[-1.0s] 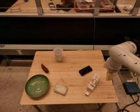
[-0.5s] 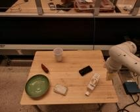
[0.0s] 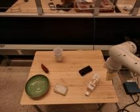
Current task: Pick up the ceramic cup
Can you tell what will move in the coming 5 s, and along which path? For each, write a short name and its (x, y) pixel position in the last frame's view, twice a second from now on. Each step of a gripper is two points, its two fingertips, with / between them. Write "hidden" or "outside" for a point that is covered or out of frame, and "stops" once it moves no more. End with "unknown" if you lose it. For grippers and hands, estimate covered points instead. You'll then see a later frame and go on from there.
robot's right gripper: (107, 80)/(104, 67) (107, 80)/(104, 67) (107, 80)/(104, 67) (102, 70)/(98, 58) (91, 57)/(84, 45) (87, 53)/(80, 43) (88, 49)/(80, 39) (83, 44)/(74, 37) (78, 46)/(69, 40) (72, 45)/(63, 40) (70, 46)/(61, 42)

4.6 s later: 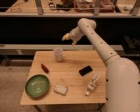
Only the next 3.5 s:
translucent white cup: (58, 54) (58, 54) (58, 54) (58, 54) (58, 54) (58, 54) (60, 51) (68, 49)
robot's right gripper: (72, 45)/(63, 41) (70, 47)/(60, 42) (68, 52)/(58, 49) (66, 53)/(56, 50) (66, 56)/(57, 53) (63, 54)/(60, 53) (64, 51)/(63, 51) (75, 51)/(74, 50)

